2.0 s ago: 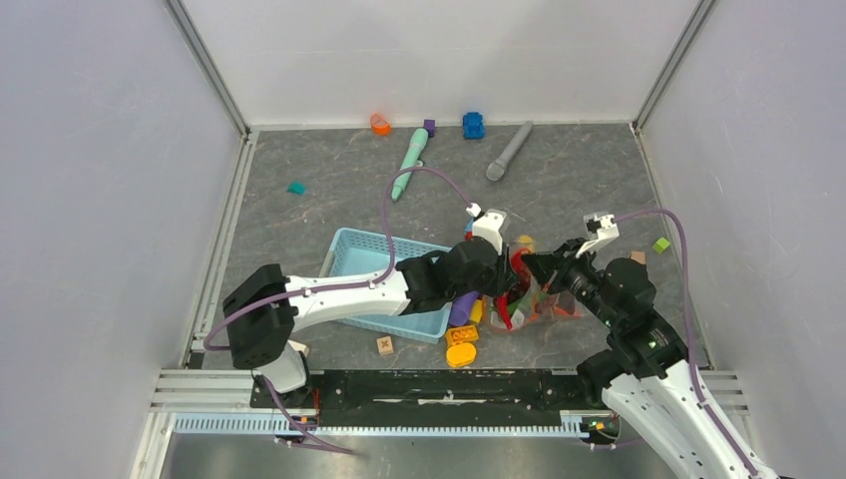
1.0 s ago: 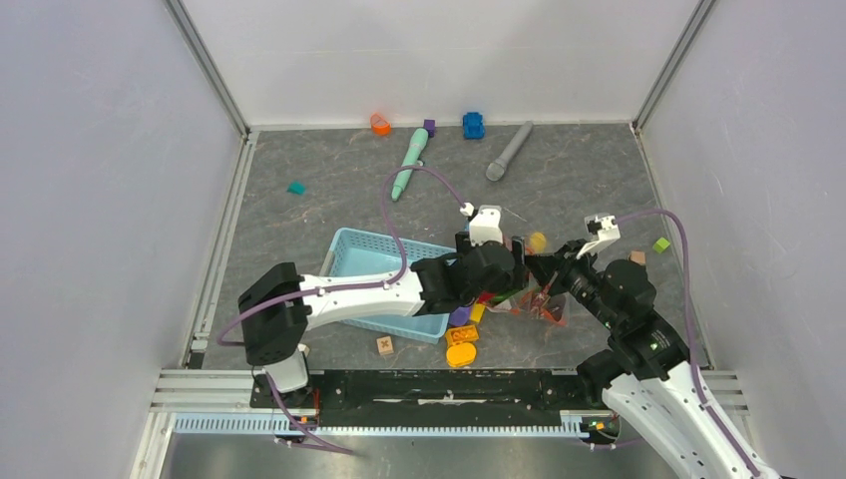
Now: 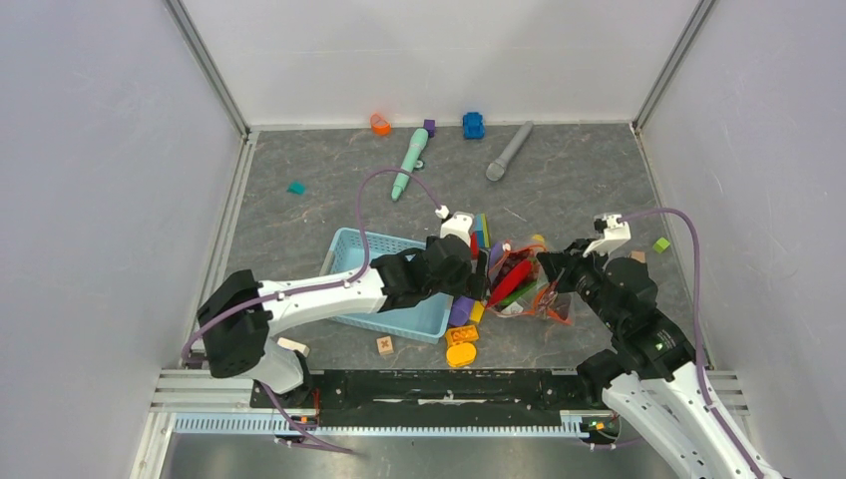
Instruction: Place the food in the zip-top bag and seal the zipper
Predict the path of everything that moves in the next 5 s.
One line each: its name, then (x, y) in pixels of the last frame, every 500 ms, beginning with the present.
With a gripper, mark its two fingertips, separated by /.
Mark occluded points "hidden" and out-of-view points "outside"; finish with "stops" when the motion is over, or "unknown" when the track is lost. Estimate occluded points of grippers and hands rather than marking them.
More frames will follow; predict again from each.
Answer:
clear zip-top bag with toy food: (527, 282) (527, 281) (531, 279) (531, 277) (527, 276) (523, 275) (518, 275) (518, 274) (541, 279) stops
robot's left gripper: (455, 274)/(488, 282) (486, 278)/(488, 279) (494, 269)/(494, 269) (518, 259)/(518, 259) (517, 247)/(517, 247) (501, 239)/(501, 239) (496, 240)/(496, 240) (496, 240)/(496, 240) (478, 243)/(513, 250) (443, 257)/(467, 287) (479, 274)/(487, 313)
robot's right gripper: (540, 252)/(540, 252) (539, 253)/(539, 253) (559, 250)/(559, 250) (547, 259)/(547, 259) (528, 263)/(542, 256) (546, 270)/(586, 260) (539, 288)/(573, 277) (544, 295)/(552, 293) (577, 268)/(577, 268) (587, 256)/(587, 256) (578, 258)/(578, 258)

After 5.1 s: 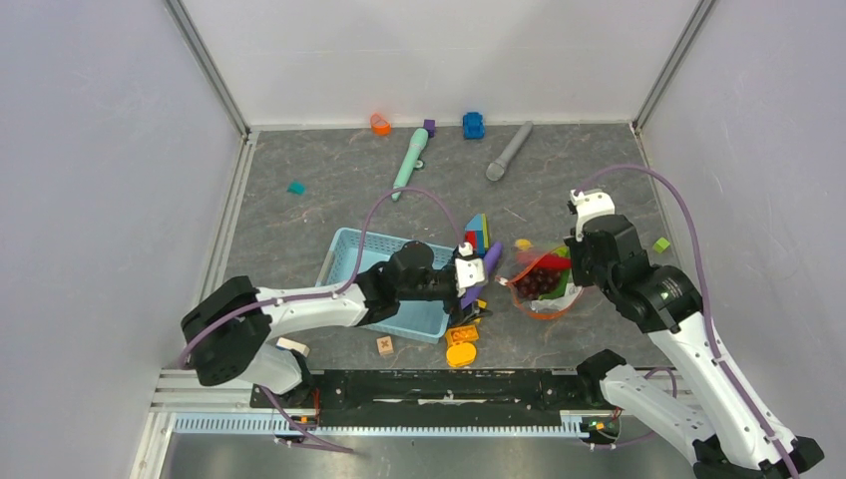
clear zip-top bag with toy food: (545, 281) (544, 281) (543, 281) (542, 280) (531, 290) (531, 303) (530, 306) (527, 307) (523, 297) (515, 289) (508, 281)
robot's left gripper: (486, 274)/(492, 312) (505, 284)/(505, 296) (505, 292)/(505, 292) (510, 271)/(510, 271) (510, 285)/(510, 285) (506, 291)/(506, 291) (504, 292)/(504, 292) (496, 280)/(496, 280) (480, 253)/(480, 253) (467, 239)/(467, 239) (460, 233)/(460, 233)
robot's right gripper: (578, 259)/(578, 259) (575, 261)/(575, 261) (575, 262)/(576, 261) (554, 266)/(596, 250) (518, 285)/(536, 250) (497, 285)/(501, 273) (500, 282)/(500, 282) (509, 275)/(509, 275) (520, 270)/(520, 270) (529, 273)/(529, 273) (539, 276)/(539, 276)

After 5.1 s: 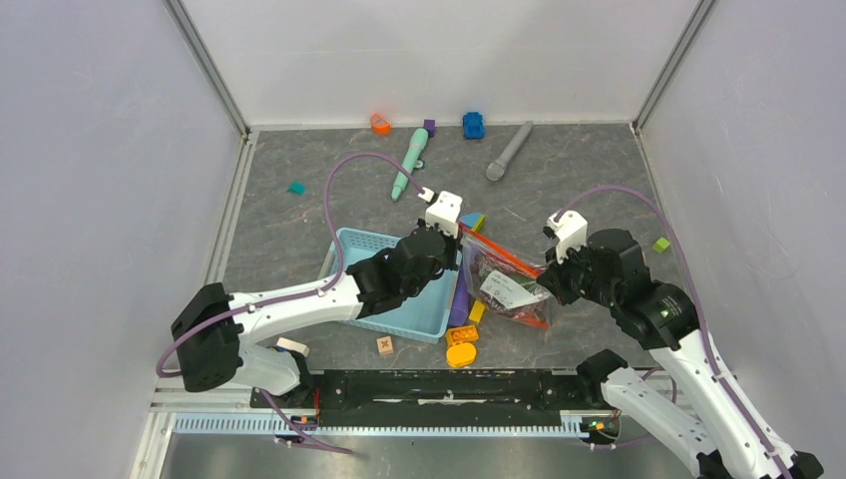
clear zip-top bag with toy food: (506, 279) (505, 269) (515, 267) (543, 257) (592, 228) (577, 234) (559, 241) (545, 247) (547, 245) stops
robot's left gripper: (459, 231)/(459, 231) (450, 224)/(450, 224) (435, 217)/(471, 231) (416, 214)/(451, 228) (399, 225)/(435, 235) (399, 226)/(435, 236) (393, 229)/(430, 237) (381, 234)/(420, 239) (334, 245)/(375, 234) (307, 268)/(347, 255) (312, 268)/(348, 252)
robot's right gripper: (542, 276)/(542, 276) (560, 276)/(560, 276) (569, 270)/(569, 270) (597, 223)/(597, 223) (658, 181)/(658, 181) (654, 184)/(654, 184) (568, 186)/(568, 186) (534, 179)/(572, 177) (606, 207)/(650, 224) (619, 245)/(662, 267) (611, 248)/(655, 267)

